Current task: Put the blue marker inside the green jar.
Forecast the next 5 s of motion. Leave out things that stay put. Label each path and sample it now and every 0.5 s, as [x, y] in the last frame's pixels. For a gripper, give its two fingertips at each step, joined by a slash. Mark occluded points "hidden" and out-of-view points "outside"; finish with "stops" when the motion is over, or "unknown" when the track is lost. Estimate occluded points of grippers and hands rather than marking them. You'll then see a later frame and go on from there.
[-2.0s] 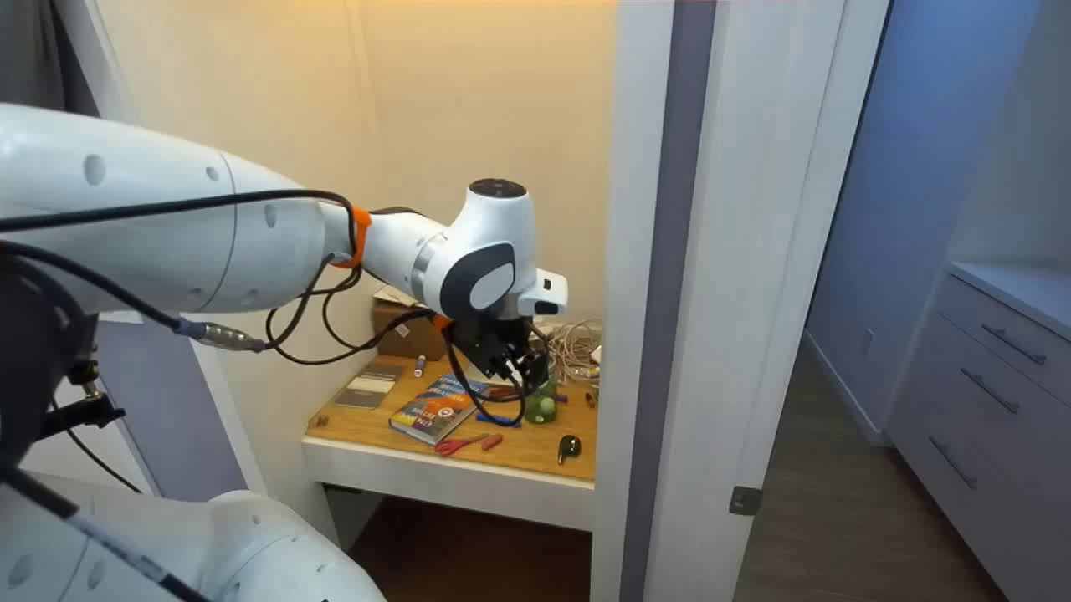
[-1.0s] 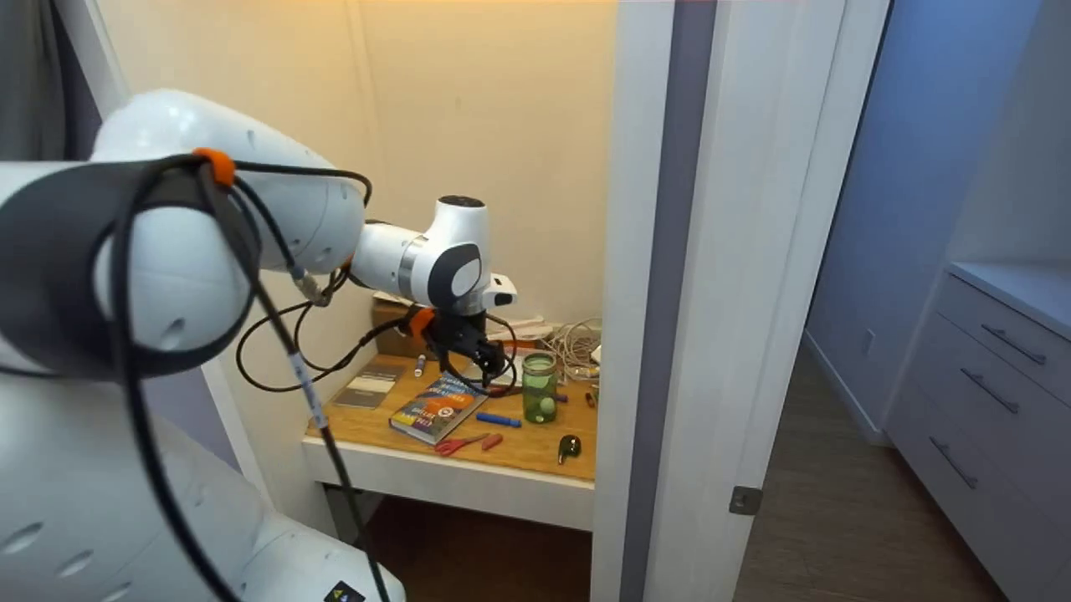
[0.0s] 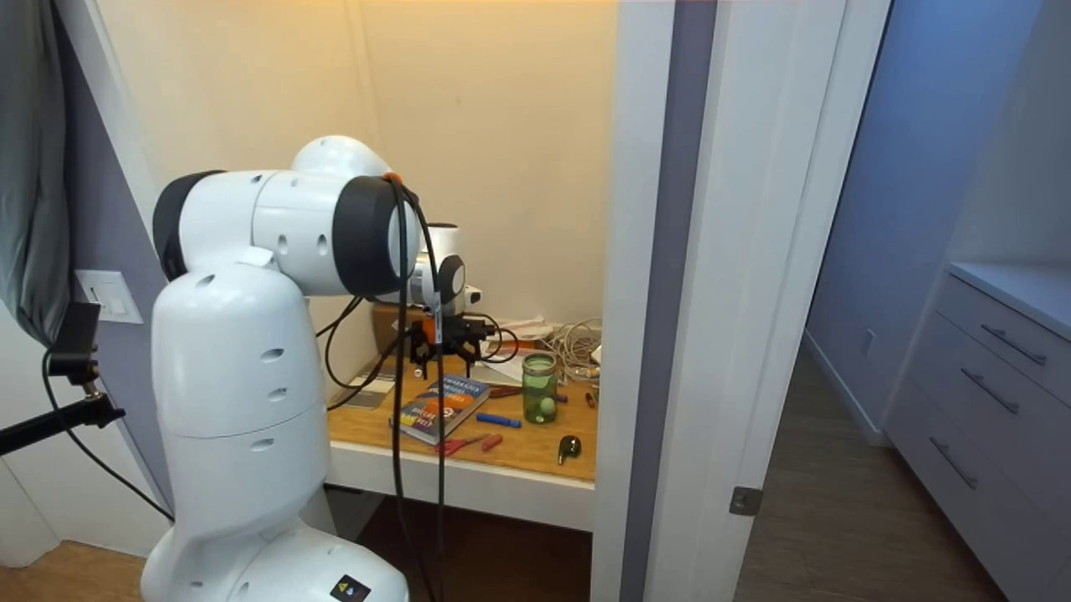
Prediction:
gripper: [467, 375]/[429, 377] [470, 368]/[433, 375] [470, 374]/[441, 389] [471, 374]/[443, 391] [470, 390]/[448, 409] [477, 390]/[459, 410] [482, 399]/[467, 418] [487, 400]/[473, 419] [487, 409]/[480, 419] [489, 413]/[486, 417] [492, 399]/[489, 403]

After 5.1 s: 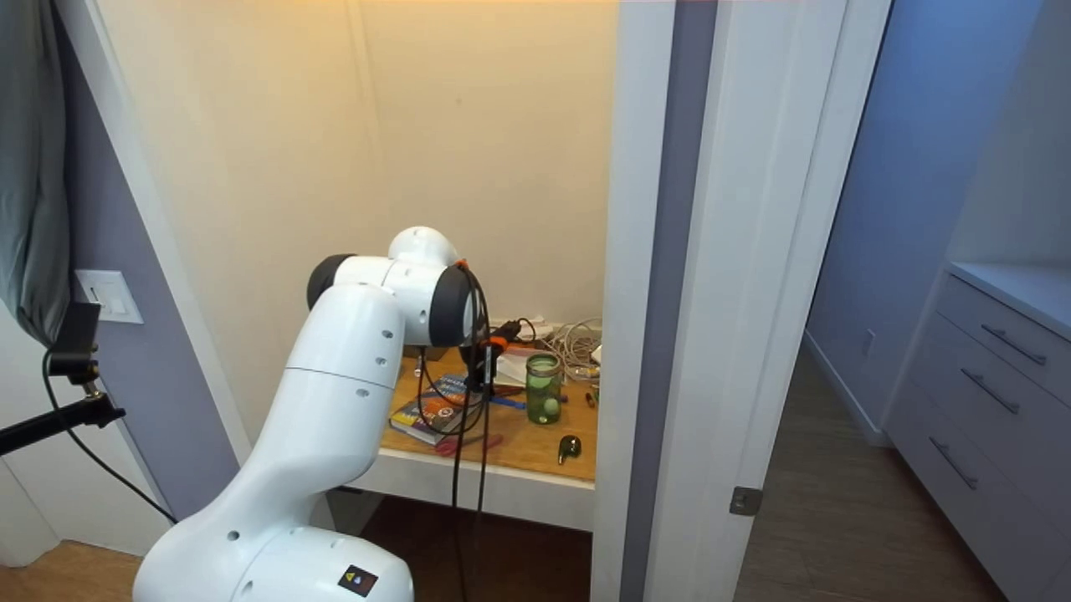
blue marker: [504, 401] [493, 379] [492, 366] [498, 359] [507, 354] [516, 350] hidden [547, 365] [549, 381] [549, 391] [549, 393]
gripper: [491, 395]/[489, 399] [483, 371]/[480, 375] [480, 353]/[475, 357] [491, 337]/[485, 341] [498, 328]/[492, 332] [505, 328]/[499, 331] [519, 317]/[513, 320] [540, 321]/[534, 323] [536, 332]/[529, 334] [540, 339]/[525, 343] [548, 330]/[517, 337]

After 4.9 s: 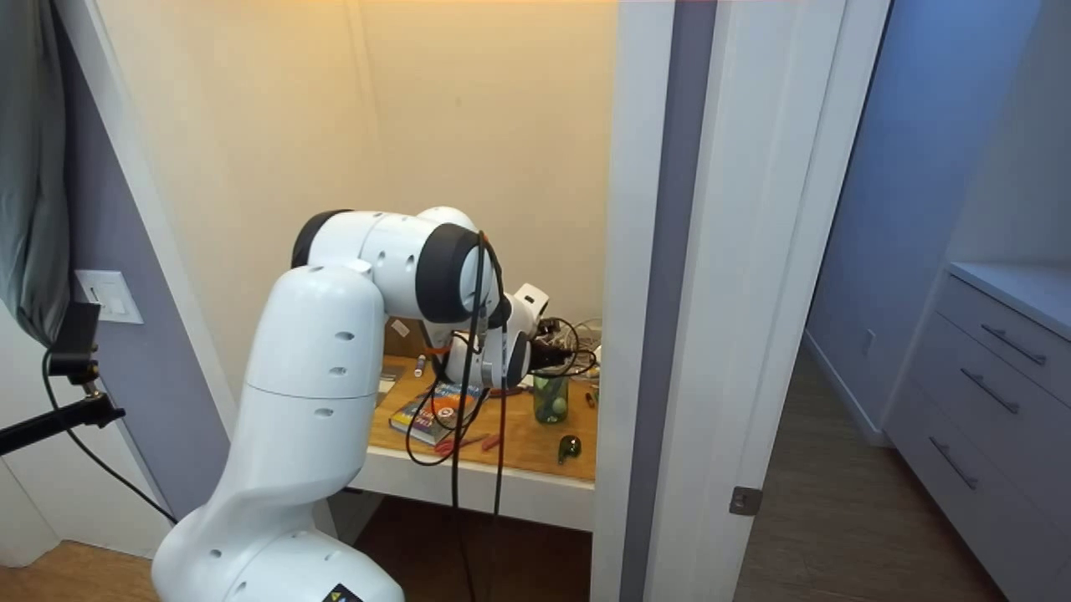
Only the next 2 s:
gripper: [547, 331]/[518, 338] [547, 323]/[514, 333] [537, 321]/[501, 331] stops

